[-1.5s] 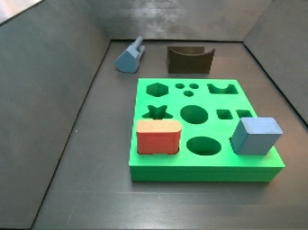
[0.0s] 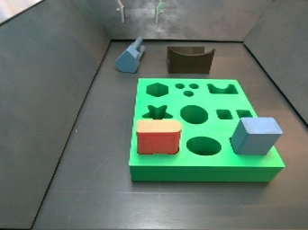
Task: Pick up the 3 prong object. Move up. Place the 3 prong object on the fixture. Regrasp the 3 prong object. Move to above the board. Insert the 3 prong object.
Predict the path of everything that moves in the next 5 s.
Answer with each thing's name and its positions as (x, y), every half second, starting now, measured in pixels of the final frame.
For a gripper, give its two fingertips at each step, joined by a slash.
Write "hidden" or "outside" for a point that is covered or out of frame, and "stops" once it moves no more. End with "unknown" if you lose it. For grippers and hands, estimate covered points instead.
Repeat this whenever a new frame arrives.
blue three-prong object: (131, 56) (131, 56) (131, 56) (130, 56) (129, 56) (127, 56) (126, 52) (125, 46) (124, 37) (123, 25) (121, 7)
gripper: (154, 24)/(126, 24) (147, 34)/(119, 32) (144, 45)/(119, 44) (143, 57)/(119, 55) (143, 59)/(119, 57) (137, 59)/(126, 58) (137, 59)/(126, 58) (137, 55)/(126, 54) (136, 41)/(125, 41) (136, 25)/(124, 24) (135, 5)/(122, 4)

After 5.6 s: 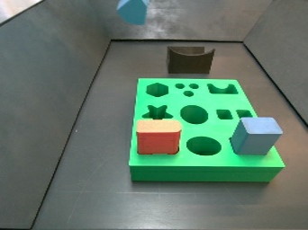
blue three-prong object: (134, 6) (153, 12) (168, 10) (184, 7) (203, 0) (204, 0) (200, 19) (197, 42) (192, 45) stops
gripper: (147, 4)/(133, 5) (162, 9)/(148, 10) (176, 11)/(161, 13) (190, 6)/(175, 9) (205, 7)/(190, 8) (204, 8)/(189, 8) (200, 34)/(187, 34) (199, 55)/(186, 55) (209, 48)/(181, 48) (215, 24)/(184, 23) (223, 8)/(188, 6)

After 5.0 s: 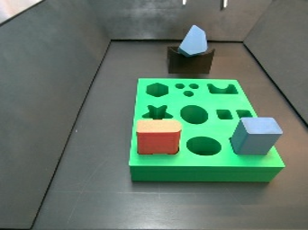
gripper: (223, 8)/(188, 6) outside outside outside outside outside outside outside stops

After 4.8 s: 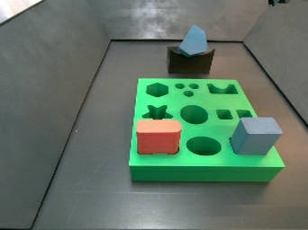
blue three-prong object: (192, 45) (192, 45) (192, 45) (192, 45) (192, 45) (193, 44) (200, 29) (207, 8) hidden hidden (156, 0)
gripper: outside outside outside (214, 14)/(180, 12) (210, 37)/(179, 37) (200, 50)/(187, 50) (208, 32)/(194, 33) (217, 5)/(201, 7) outside outside outside

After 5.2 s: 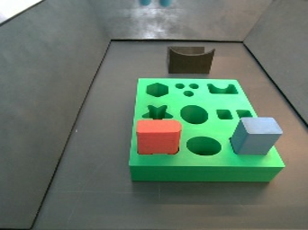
blue three-prong object: (156, 0) (149, 0) (148, 0) (161, 0) (179, 0) (188, 0) (190, 4) (190, 14) (187, 23) (186, 32) (187, 38)
gripper: outside outside outside outside outside outside outside outside outside (193, 6)/(179, 1) (195, 25)/(182, 20)

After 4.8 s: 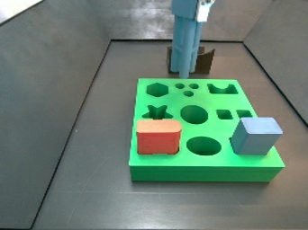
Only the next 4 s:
blue three-prong object: (187, 37) (188, 41) (191, 47) (192, 51) (192, 53) (190, 55) (188, 59) (186, 66) (187, 73)
gripper: (195, 18)/(182, 13) (197, 27)/(184, 22) (200, 33)/(187, 28) (200, 37)/(187, 32) (200, 39)/(187, 35) (198, 41)/(185, 36) (195, 48)/(182, 42) (192, 56)/(180, 50) (195, 71)/(183, 64)

